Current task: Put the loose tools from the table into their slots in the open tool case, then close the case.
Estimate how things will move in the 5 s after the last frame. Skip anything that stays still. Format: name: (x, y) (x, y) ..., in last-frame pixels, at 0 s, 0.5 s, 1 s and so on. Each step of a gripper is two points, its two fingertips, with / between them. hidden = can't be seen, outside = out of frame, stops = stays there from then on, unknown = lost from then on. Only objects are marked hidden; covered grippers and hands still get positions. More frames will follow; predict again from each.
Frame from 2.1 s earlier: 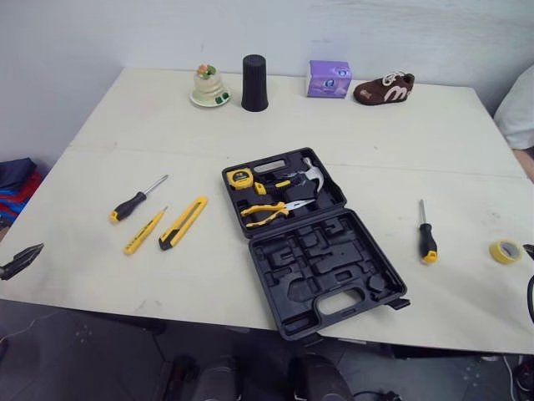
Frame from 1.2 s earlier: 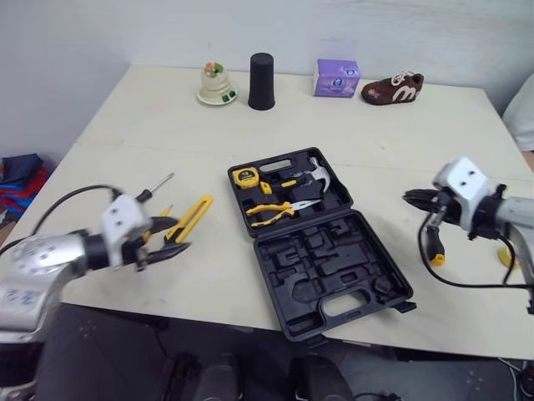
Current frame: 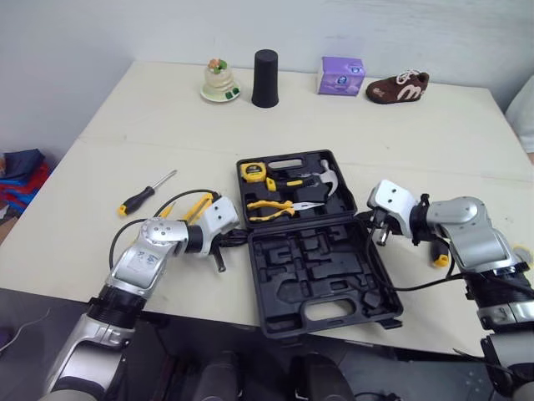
black and yellow screwdriver: (145, 194) (152, 191) (153, 192) (153, 192) (146, 195) (145, 194) (171, 194) (209, 198) (253, 211) (292, 239) (291, 239)
left gripper: (250, 233)/(250, 239) (250, 226)/(249, 233) (168, 209)/(186, 227) (59, 229)/(74, 239) (36, 227)/(61, 236) (82, 202)/(115, 218) (137, 196)/(158, 214) (186, 197)/(196, 215) (238, 207)/(238, 223) (276, 234)/(274, 246) (278, 234)/(276, 247)
right gripper: (354, 215)/(354, 220) (361, 231)/(362, 236) (426, 239)/(412, 260) outside (523, 226)/(482, 249) (451, 213)/(419, 246) (412, 207)/(385, 248) (429, 211)/(401, 253) (441, 219)/(413, 260) (433, 235)/(407, 275) (424, 238)/(399, 279)

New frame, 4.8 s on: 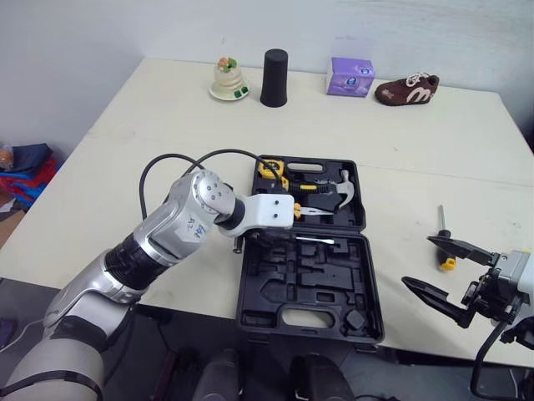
left gripper: (275, 233)/(274, 246) (282, 236)/(280, 249) (291, 226)/(289, 238) (297, 225)/(294, 235) (298, 237)/(296, 244) (296, 241)/(296, 247) (192, 195)/(208, 231) (12, 213)/(63, 241) (131, 180)/(160, 212) (236, 201)/(247, 243) (264, 209)/(271, 256)
right gripper: (426, 238)/(401, 279) (421, 237)/(395, 278) (420, 240)/(394, 280) (420, 243)/(394, 282) (422, 248)/(396, 287) (440, 246)/(410, 282) (532, 292)/(528, 296) outside (508, 256)/(464, 267) (462, 249)/(437, 254) (454, 248)/(435, 254)

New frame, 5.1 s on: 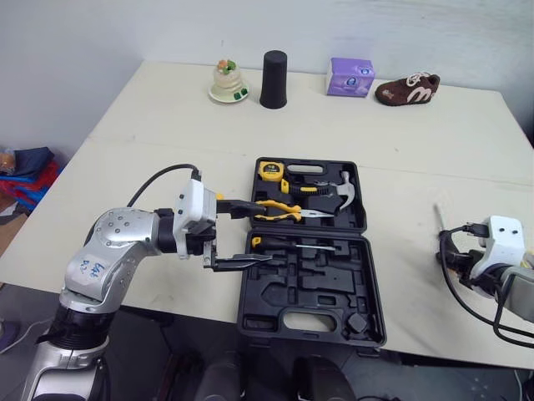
black and yellow screwdriver: (446, 240) (414, 217) (324, 257) (327, 260) (324, 260) (322, 260) (323, 260) (325, 260) (326, 260) (328, 260) (320, 258)
left gripper: (266, 209)/(273, 257) (254, 210)/(261, 254) (227, 225)/(234, 269) (226, 227)/(235, 271) (227, 228)/(235, 270) (229, 228)/(236, 270) (230, 227)/(237, 270) (185, 228)/(201, 264) (111, 228)/(139, 255) (36, 229)/(77, 246) (41, 231)/(55, 235)
right gripper: (455, 248)/(436, 255) (428, 224)/(414, 236) (343, 251)/(342, 269) (339, 253)/(337, 267) (330, 246)/(325, 264) (320, 240)/(314, 261) (318, 249)/(316, 261) (367, 255)/(365, 263) (450, 259)/(445, 267) (532, 263)/(526, 272) outside

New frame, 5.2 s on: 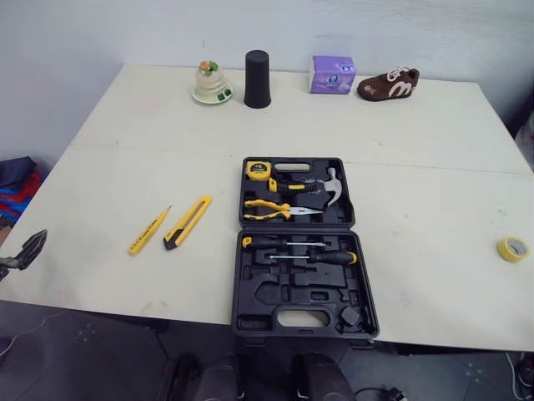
black tool case: (302, 248) (305, 249) (309, 250) stops
black and yellow screwdriver: (281, 243) (285, 243) (289, 243) stops
black and yellow screwdriver: (316, 257) (320, 258) (324, 259) stops
yellow voltage tester pen: (149, 231) (153, 229) (159, 226) (160, 214) (159, 196) (276, 256) (288, 267) (284, 269) (287, 266) (286, 261) (287, 261)
yellow utility knife: (188, 222) (192, 221) (197, 219) (200, 218) stops
left gripper: (43, 231)/(47, 231) (93, 223)/(126, 240) (132, 226)/(159, 244) (142, 214)/(162, 229) (148, 203)/(156, 211) (264, 246)/(263, 264) (275, 257)/(274, 272) (274, 262)/(273, 276) (278, 259)/(277, 274) (278, 253)/(277, 268) (279, 254)/(278, 268)
right gripper: outside (468, 215)/(441, 251) (402, 198)/(380, 247) (389, 206)/(371, 256) (390, 219)/(372, 267) (407, 241)/(391, 290) (407, 238)/(388, 288) (403, 228)/(382, 278) (399, 233)/(379, 281) (400, 242)/(381, 290) (403, 250)/(384, 298)

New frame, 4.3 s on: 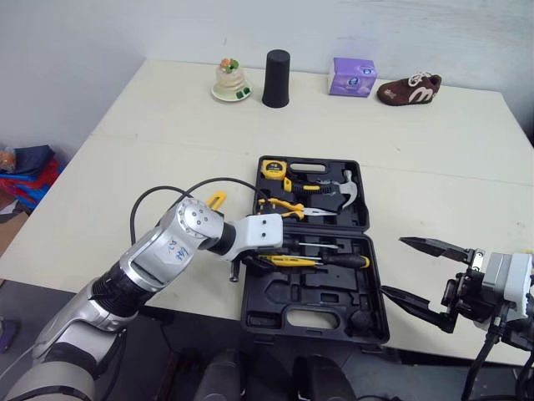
left gripper: (278, 253)/(277, 268) (279, 253)/(277, 268) (279, 254)/(278, 268) (275, 256)/(273, 271) (277, 256)/(275, 276) (302, 233)/(300, 265) (304, 241)/(303, 259) (306, 251)/(305, 258) (300, 264)/(299, 269) (293, 264)/(292, 270) (257, 245)/(262, 256)
right gripper: (399, 239)/(380, 287) (401, 247)/(383, 295) (404, 254)/(386, 303) (405, 251)/(385, 300) (396, 245)/(376, 292) (396, 234)/(377, 282) (405, 233)/(387, 280) (411, 233)/(394, 279) (406, 236)/(387, 281) stops

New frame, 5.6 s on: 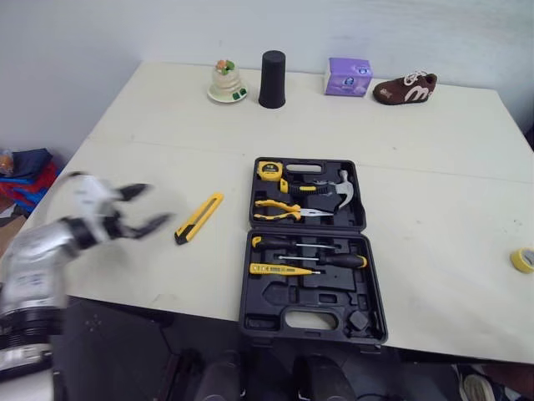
black tool case: (310, 251) (303, 249) (297, 247) (296, 247) (302, 248) stops
black and yellow screwdriver: (290, 244) (283, 244) (277, 244) (275, 244) (280, 244) stops
black and yellow screwdriver: (325, 260) (319, 258) (313, 257) (311, 257) (316, 258) stops
yellow voltage tester pen: (283, 270) (277, 270) (271, 270) (270, 271) (274, 271) (276, 271) (276, 271) (275, 271) (274, 271) (274, 271) hidden
yellow utility knife: (199, 218) (191, 221) (183, 224) (182, 225) (187, 224) (191, 223) (221, 233) (264, 257) (282, 277) (300, 297) (300, 295)
left gripper: (150, 186)/(173, 215) (136, 190)/(161, 217) (123, 195)/(149, 219) (135, 202)/(162, 223) (172, 212)/(197, 231) (187, 217)/(206, 231) (219, 225)/(225, 243) (261, 245)/(260, 273) (278, 266)/(277, 291) (295, 287)/(294, 308) (310, 272)/(302, 314)
right gripper: outside outside outside (493, 246)/(459, 274) (425, 227)/(399, 272) (413, 230)/(389, 275) (420, 245)/(397, 290) (428, 259)/(407, 305) (424, 261)/(403, 309) (420, 262)/(400, 313) (423, 259)/(401, 310)

